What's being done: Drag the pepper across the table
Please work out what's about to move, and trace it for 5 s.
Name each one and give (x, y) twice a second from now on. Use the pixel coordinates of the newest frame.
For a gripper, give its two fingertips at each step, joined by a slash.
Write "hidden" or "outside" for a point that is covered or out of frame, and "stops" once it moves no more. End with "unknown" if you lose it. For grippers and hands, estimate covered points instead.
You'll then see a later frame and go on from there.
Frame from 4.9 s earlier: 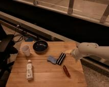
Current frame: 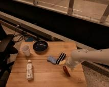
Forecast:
red chili pepper: (67, 71) (67, 71) (67, 71) (65, 71) (64, 71) (63, 70) (62, 70) (61, 70) (60, 70) (60, 69) (62, 69)
robot's right gripper: (60, 65)/(72, 71) (60, 66)/(72, 72) (62, 68)/(73, 73) (61, 70)/(72, 75) (59, 71)/(69, 76) (62, 72)/(66, 74) (63, 72)/(64, 73) (60, 72)/(61, 72) (57, 71)/(58, 72) (60, 71)/(61, 72) (62, 71)/(63, 72)

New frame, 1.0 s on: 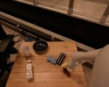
red chili pepper: (67, 71) (65, 71) (64, 71) (63, 70) (62, 70) (61, 70) (60, 70) (60, 69) (62, 69) (64, 70) (68, 70)
robot's right gripper: (62, 68)/(73, 73) (61, 70)/(72, 75) (59, 71)/(69, 76) (62, 72)/(66, 74) (63, 72)/(64, 73) (60, 72)/(61, 72) (57, 71)/(58, 72) (60, 71)/(61, 72) (62, 71)/(63, 72) (62, 71)/(63, 71) (69, 72)/(70, 73)

